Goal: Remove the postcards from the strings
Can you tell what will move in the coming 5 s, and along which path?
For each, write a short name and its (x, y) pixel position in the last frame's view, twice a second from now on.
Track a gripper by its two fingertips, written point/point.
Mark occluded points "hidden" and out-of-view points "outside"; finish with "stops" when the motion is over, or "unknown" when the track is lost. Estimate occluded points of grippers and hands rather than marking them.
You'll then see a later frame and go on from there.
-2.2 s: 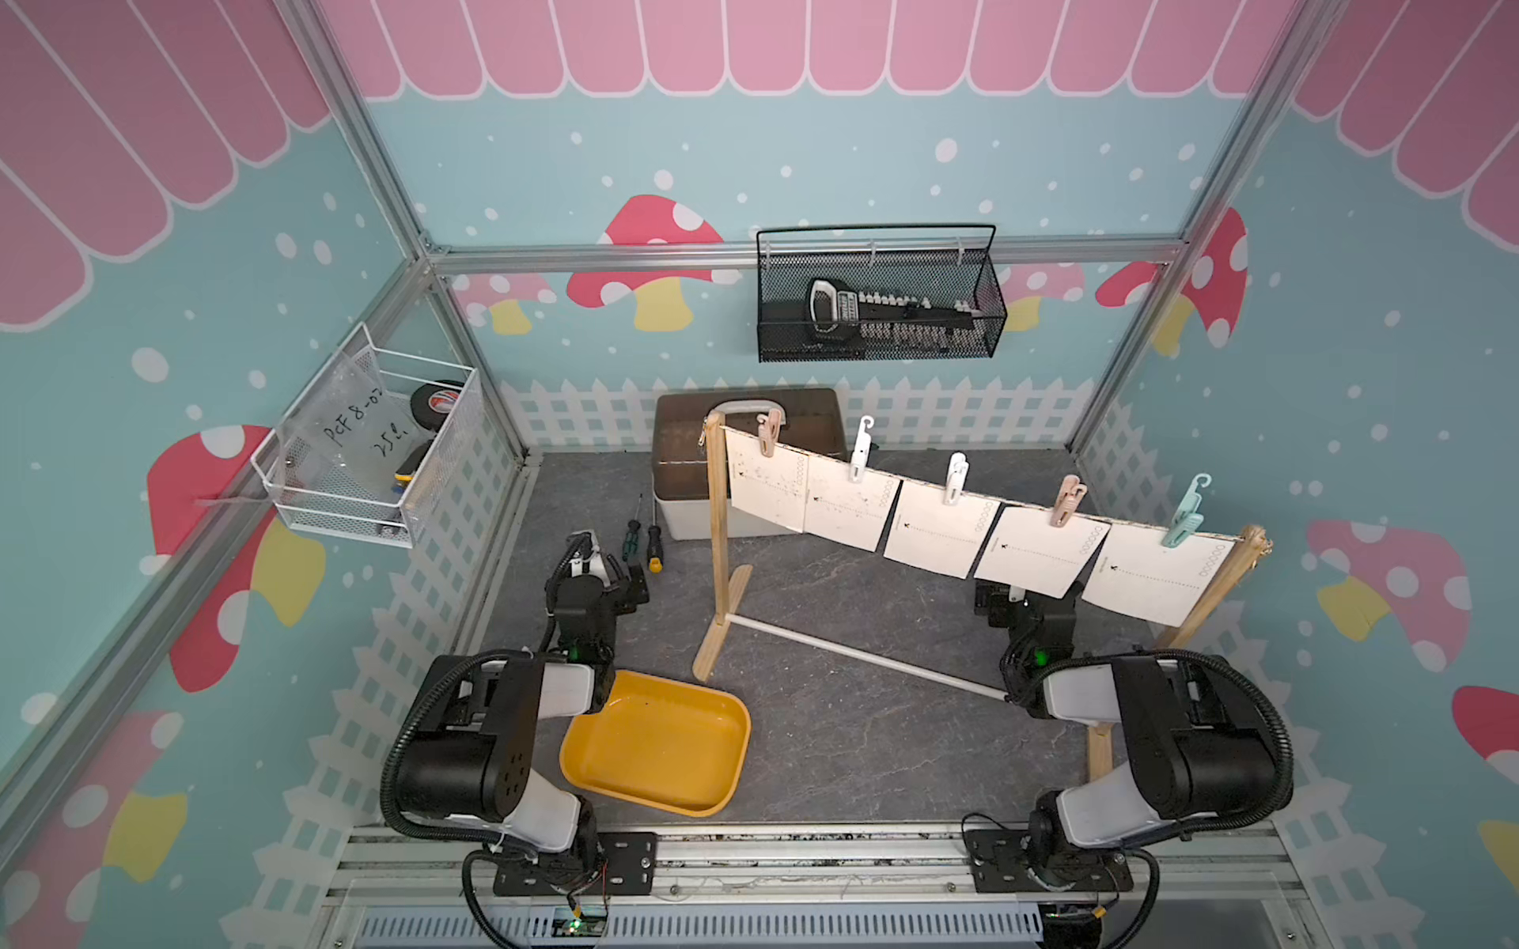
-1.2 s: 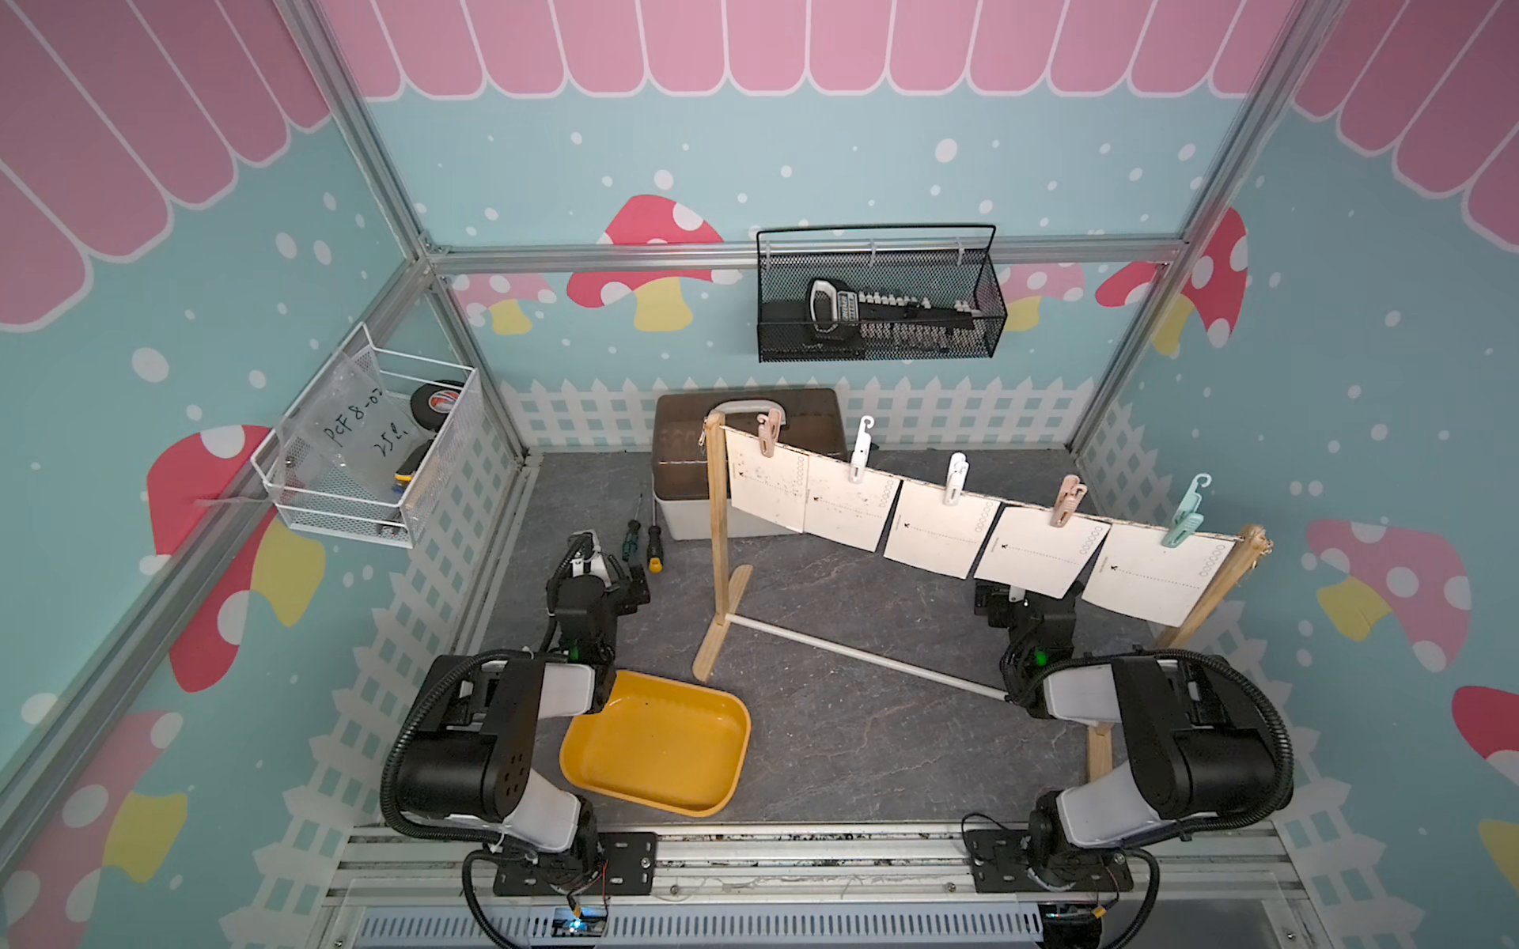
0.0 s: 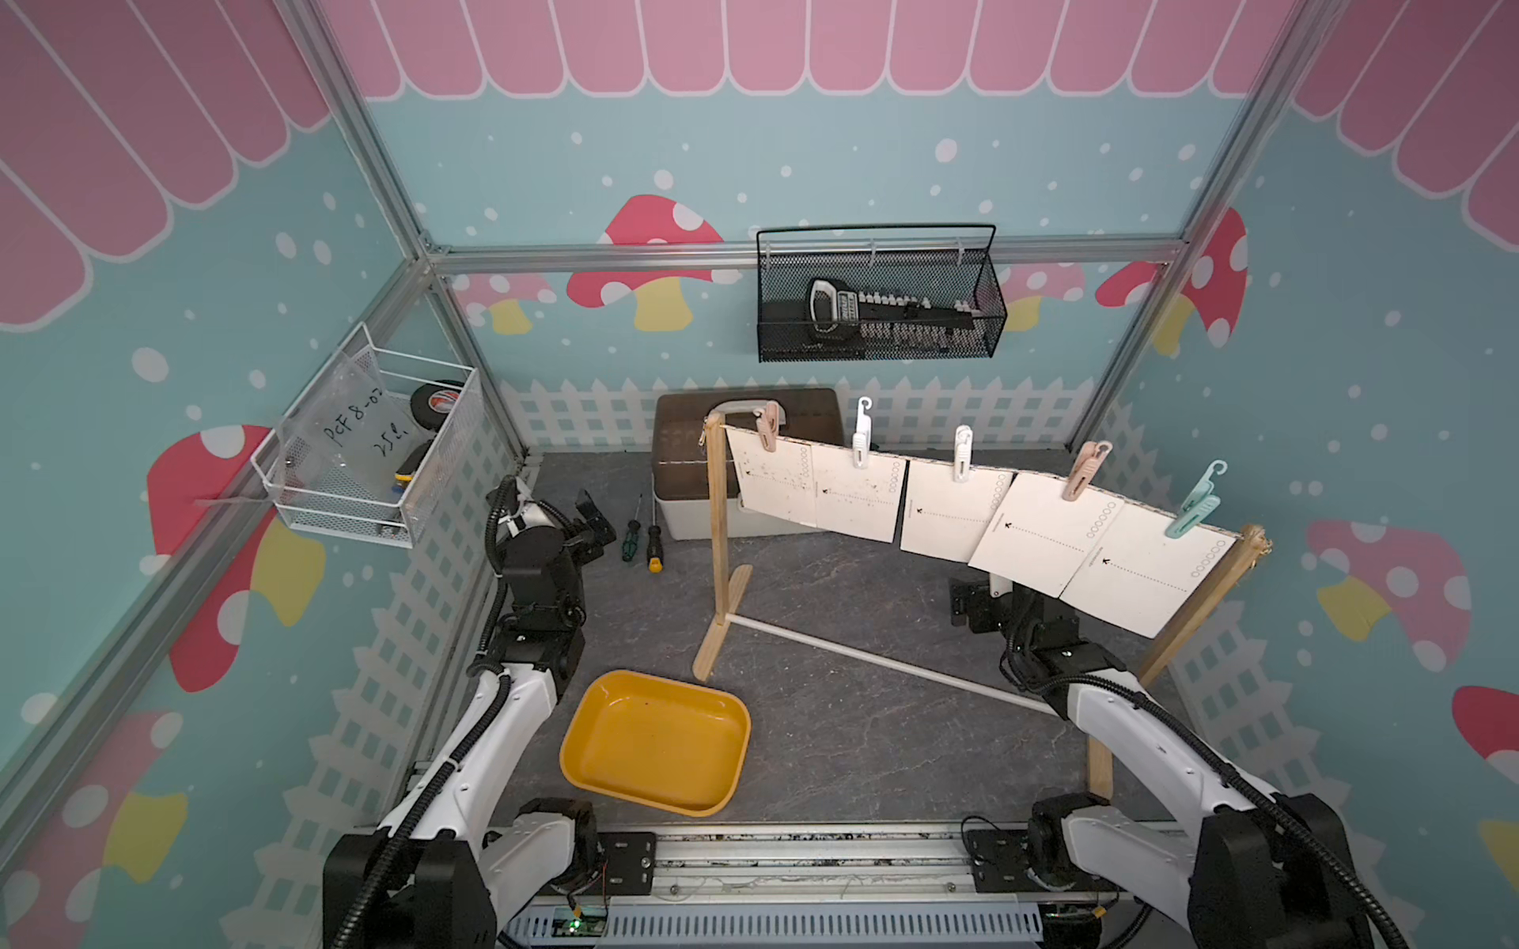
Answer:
white postcard: (952, 510) (914, 507) (922, 522) (935, 527) (928, 523) (928, 529) (923, 527) (918, 524) (916, 522) (918, 525) (926, 531)
pink clothespin: (1085, 470) (1073, 490) (1068, 499) (1068, 501) (1068, 501) (1068, 501) hidden hidden hidden hidden hidden
robot's left gripper: (524, 523)/(584, 493) (530, 523)/(590, 496) (541, 505)/(604, 488) (567, 479)/(633, 478) (611, 466)/(671, 496) (765, 533)/(798, 592) (841, 538)/(873, 588) (856, 517)/(892, 565) (853, 499)/(892, 546) (875, 515)/(906, 560) (888, 531)/(904, 557)
robot's right gripper: (950, 582)/(1009, 576) (906, 632)/(961, 619) (844, 683)/(892, 649) (832, 758)/(871, 705) (865, 684)/(907, 614) (941, 569)/(1001, 490) (933, 511)/(1000, 444) (926, 480)/(987, 429) stops

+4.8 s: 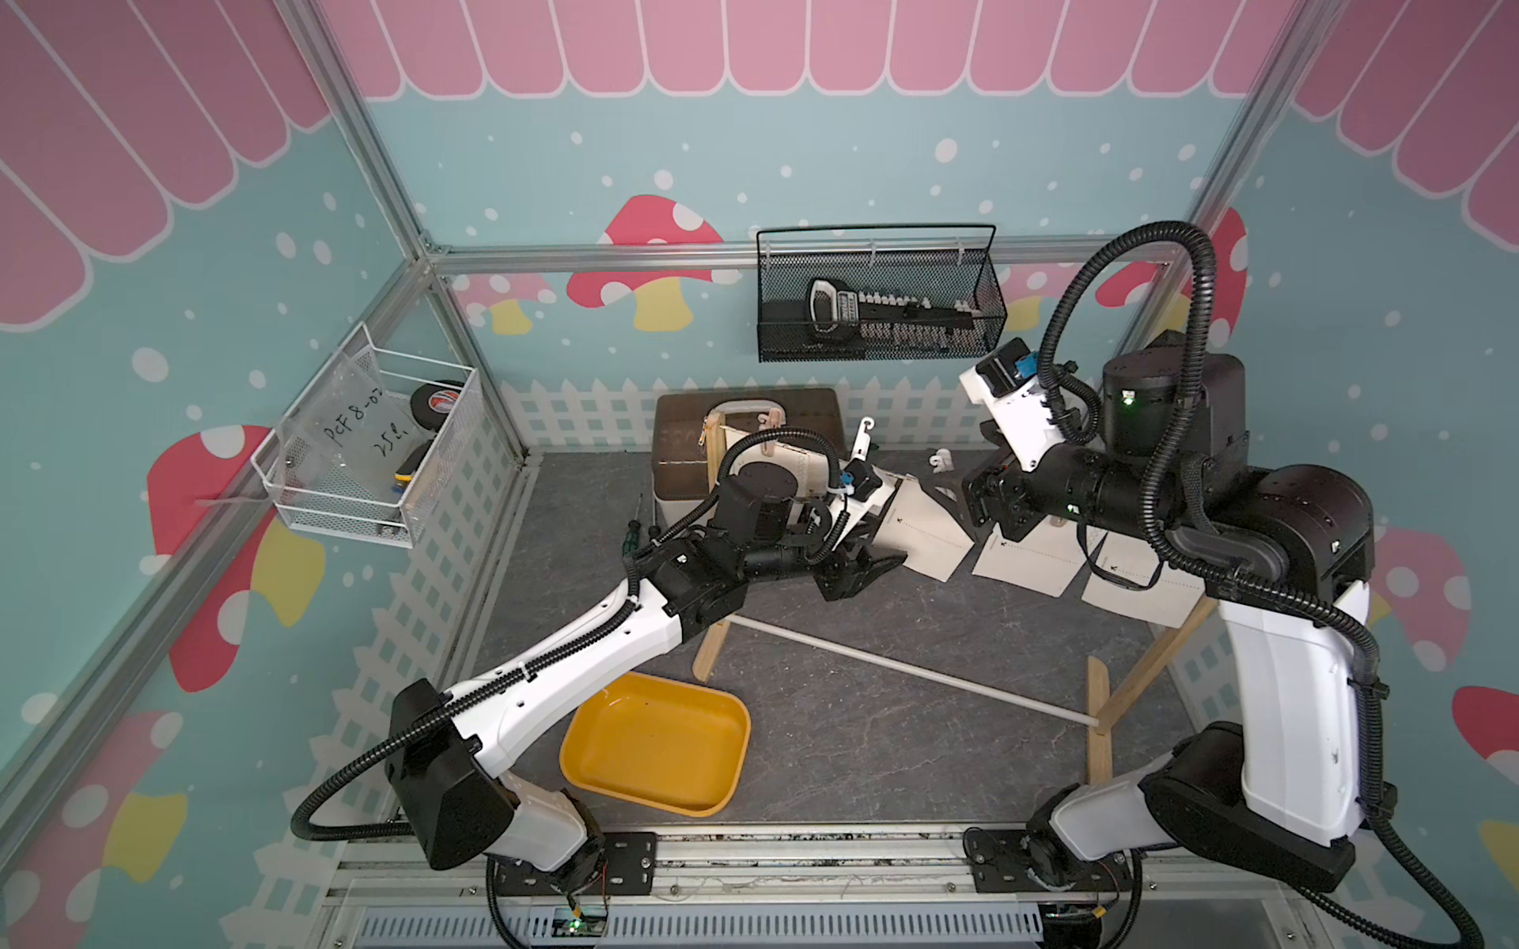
robot's right gripper: (925, 480)/(980, 434) (930, 476)/(987, 430) (932, 468)/(990, 425) (925, 469)/(981, 426) (921, 469)/(976, 425) (929, 464)/(987, 421) (935, 465)/(992, 419) (911, 465)/(961, 422) (923, 457)/(951, 431) stops

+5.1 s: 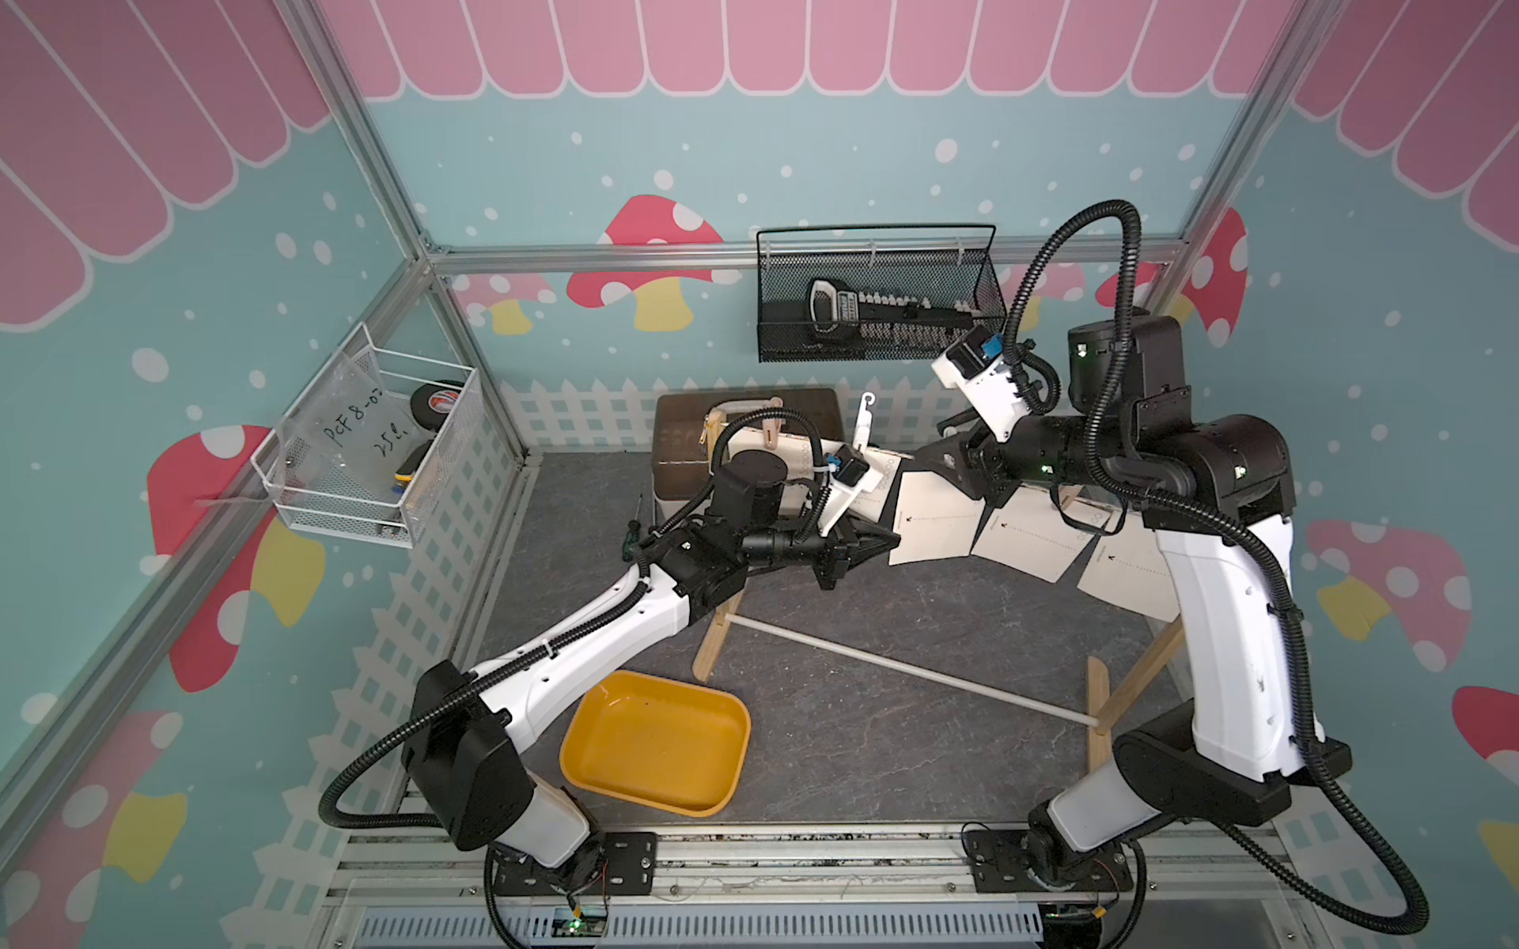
white postcard: (938, 515) (935, 515) (935, 515) (934, 516) (932, 518) (931, 519) (929, 522) (928, 527) (907, 550) (896, 573) (882, 595)
white clothespin: (938, 453) (938, 453) (935, 453) (934, 453) (931, 454) (929, 455) hidden hidden hidden hidden (933, 496)
robot's left gripper: (897, 539)/(897, 540) (896, 539)/(897, 540) (896, 538)/(897, 539) (895, 539)/(895, 540) (893, 541)/(894, 543) (891, 545)/(892, 546) (889, 549)/(890, 550) (888, 551)/(889, 552) (870, 579)/(871, 580) (865, 584)/(865, 585) (851, 635)/(852, 636)
robot's right gripper: (918, 456)/(938, 434) (916, 467)/(930, 448) (916, 460)/(925, 446) (914, 459)/(922, 446) (913, 459)/(919, 449) (905, 467)/(914, 449) (894, 476)/(900, 458) (894, 473)/(897, 461) (894, 472)/(896, 462) (898, 462)/(911, 434) (953, 457)/(981, 420)

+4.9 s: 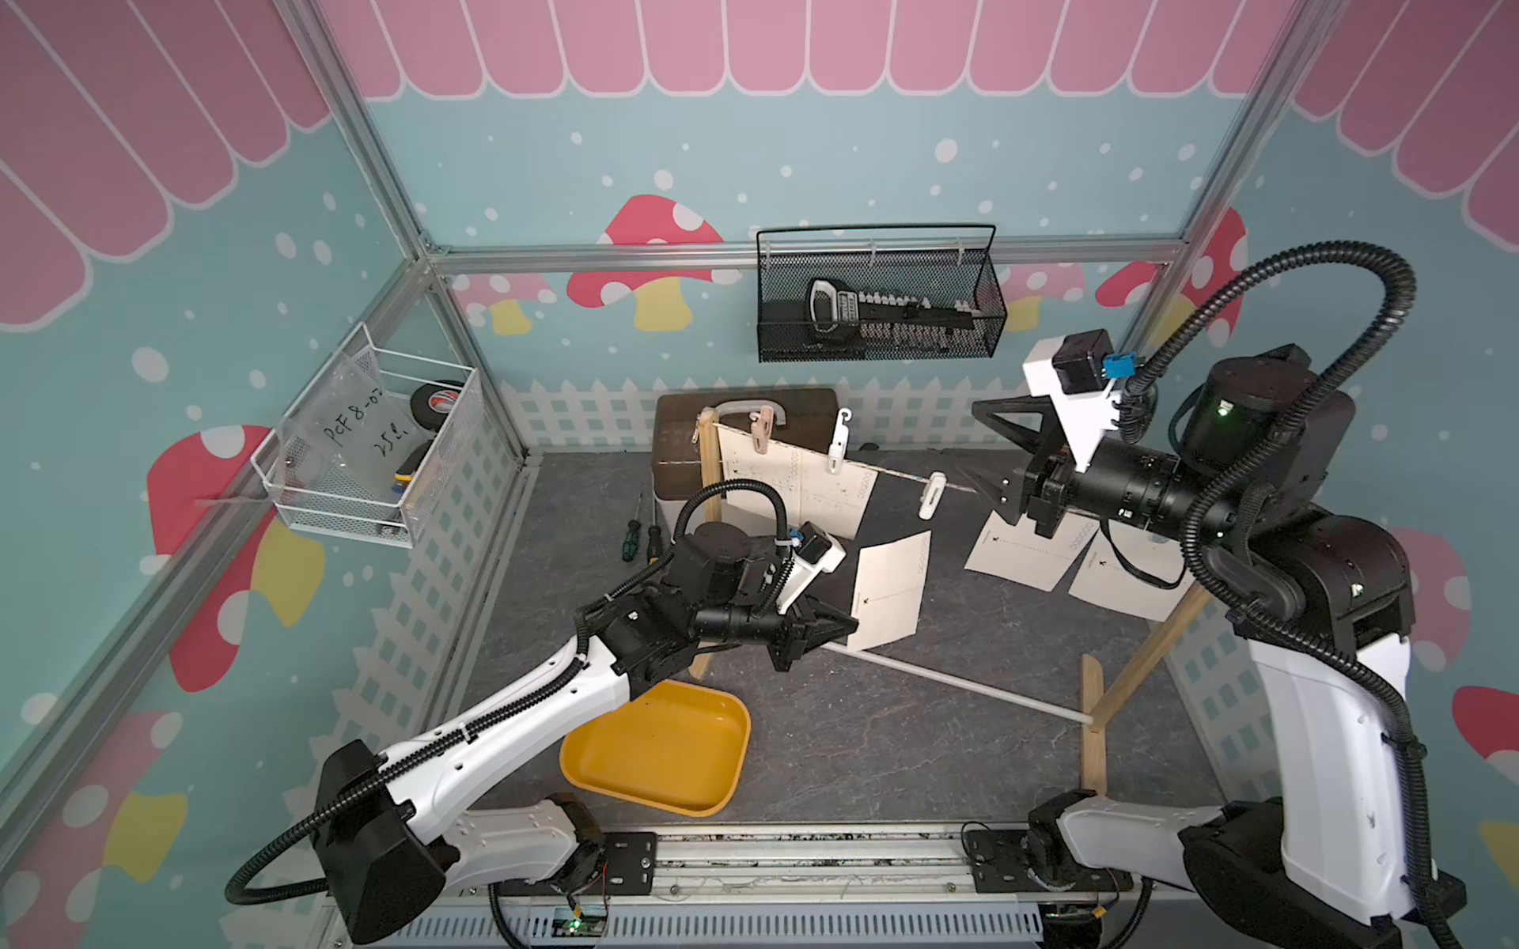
white postcard: (888, 591) (859, 612) (827, 639) (793, 684) (794, 709) (798, 724) stops
robot's left gripper: (855, 626)/(855, 627) (828, 650)/(828, 650) (797, 667)/(797, 667) (779, 718)/(780, 718) (783, 737)/(785, 736) (775, 730)/(794, 726) (776, 690)/(805, 693) (848, 621)/(874, 672) (939, 554)/(966, 609) (956, 552)/(982, 606) (970, 552)/(992, 599)
robot's right gripper: (944, 454)/(972, 414) (959, 551)/(981, 519) (934, 594)/(955, 563) (923, 620)/(943, 589) (923, 622)/(943, 590) (927, 620)/(947, 586) (946, 602)/(967, 563) (985, 486)/(1019, 438) (995, 465)/(1053, 417) (994, 435)/(1053, 404) (1060, 417)/(1118, 418)

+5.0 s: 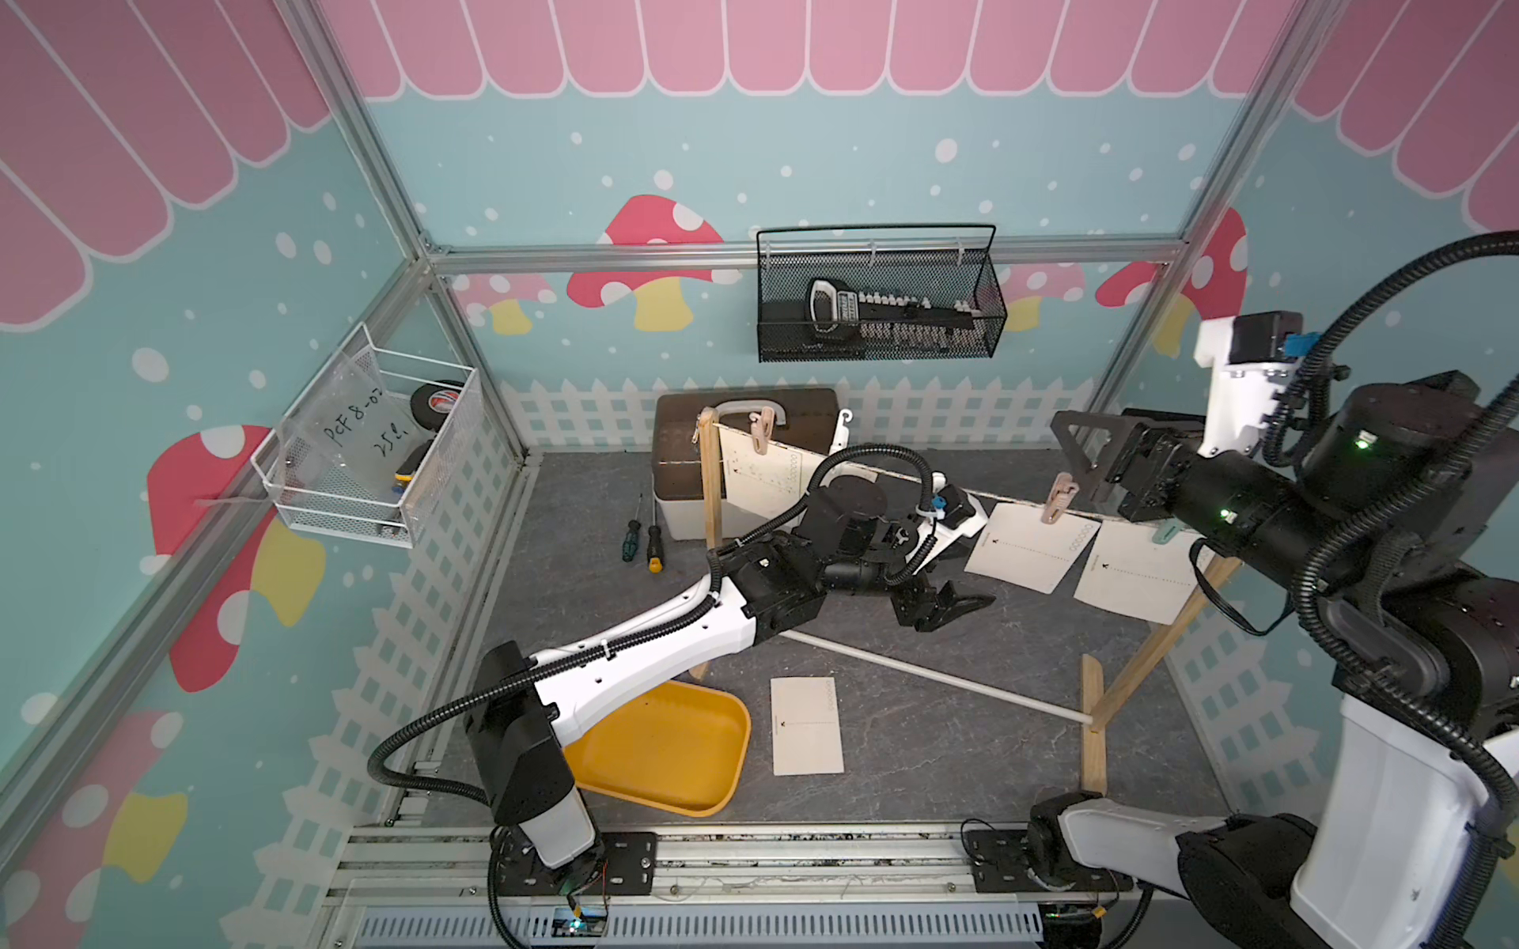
white postcard: (1030, 543) (1030, 543) (1038, 525) (1032, 545) (1032, 539) (1032, 520) (1030, 509) (1027, 499) (1025, 490) (1021, 485) (1013, 484)
robot's left gripper: (970, 552)/(992, 599) (983, 542)/(995, 575) (989, 516)/(1006, 560) (970, 502)/(995, 551) (998, 515)/(1008, 543) (1003, 521)/(1005, 529) (1005, 503)/(1006, 504) (1003, 498)/(1003, 500) (1001, 492)/(1002, 494) stops
robot's right gripper: (1060, 417)/(1118, 418) (1104, 442)/(1121, 485) (1072, 478)/(1088, 526) (1071, 480)/(1086, 528) (1072, 491)/(1087, 537) (1063, 486)/(1078, 532) (1044, 487)/(1059, 534) (1044, 467)/(1050, 511) (1039, 469)/(1045, 512) (1039, 464)/(1043, 498) (1034, 471)/(1036, 486)

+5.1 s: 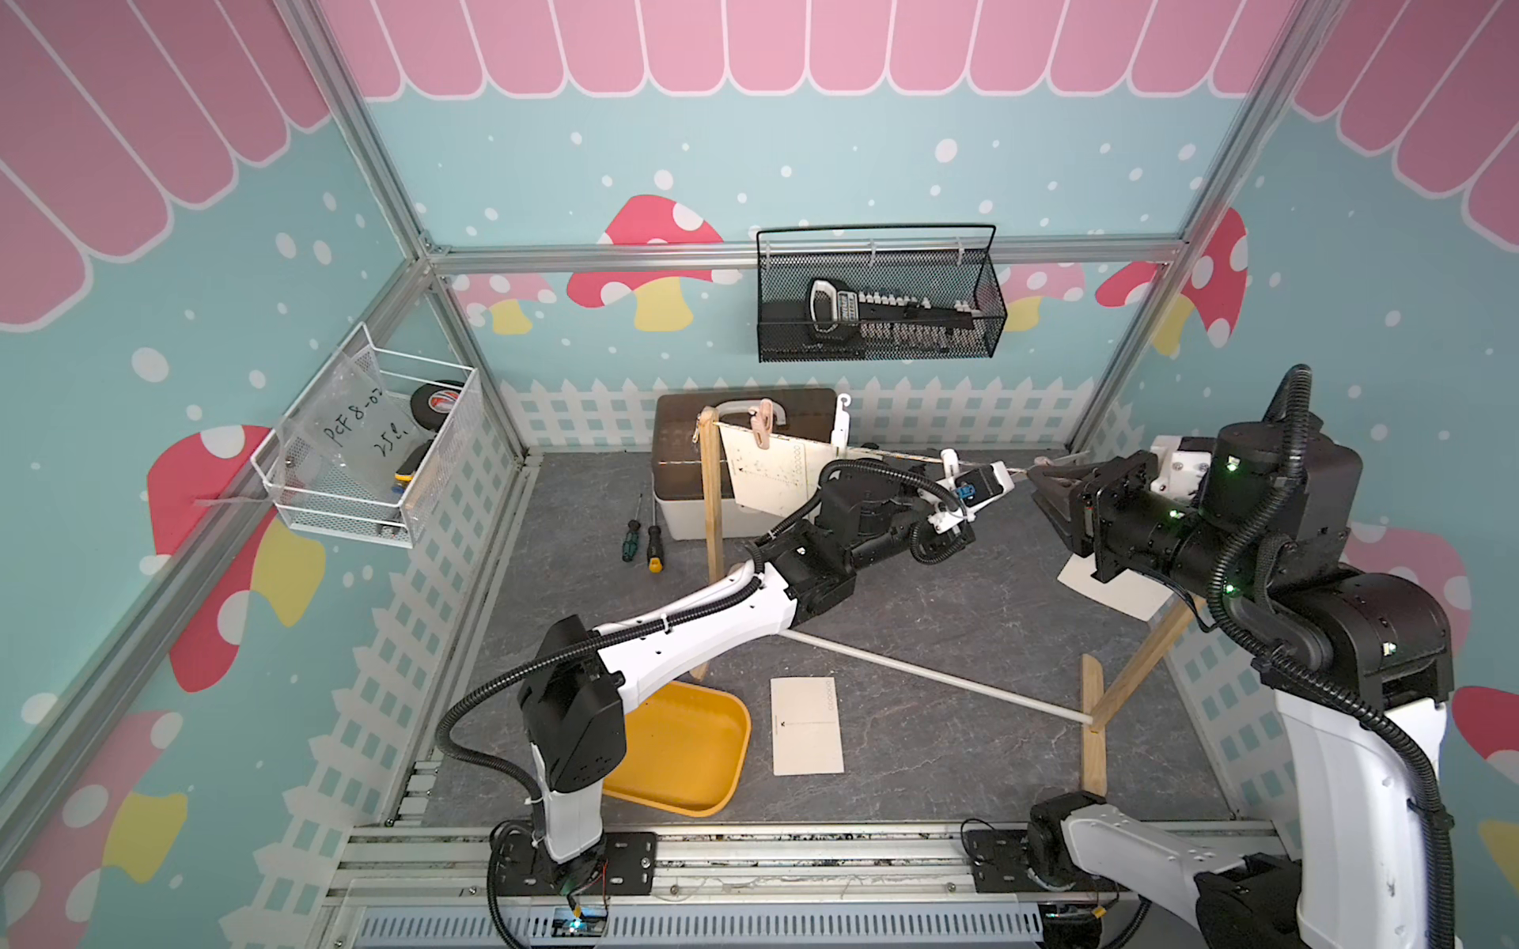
white postcard: (1011, 484) (1007, 518) (1001, 565) (963, 624) (817, 624) (677, 534) (581, 537) (587, 543) (718, 579) (820, 696) (831, 766)
pink clothespin: (1044, 470) (1035, 482) (1022, 499) (1008, 524) (964, 562) (839, 635) (709, 718) (661, 753) (636, 759) stops
robot's left gripper: (996, 483)/(996, 484) (996, 495)/(997, 497) (978, 564)/(978, 565) (950, 639)/(950, 641) (789, 637)/(790, 638) (666, 556)/(668, 557) (569, 567)/(570, 567) (577, 566)/(579, 566) (708, 594)/(709, 595) (800, 703)/(801, 704) (817, 762)/(817, 763)
robot's right gripper: (1033, 472)/(1034, 487) (1023, 489)/(1025, 502) (1012, 506)/(1015, 517) (980, 525)/(981, 534) (960, 553)/(963, 556) (825, 647)/(831, 643) (695, 727)/(702, 718) (673, 729)/(700, 693) (841, 655)/(870, 630) (906, 654)/(936, 630) (931, 664)/(961, 644)

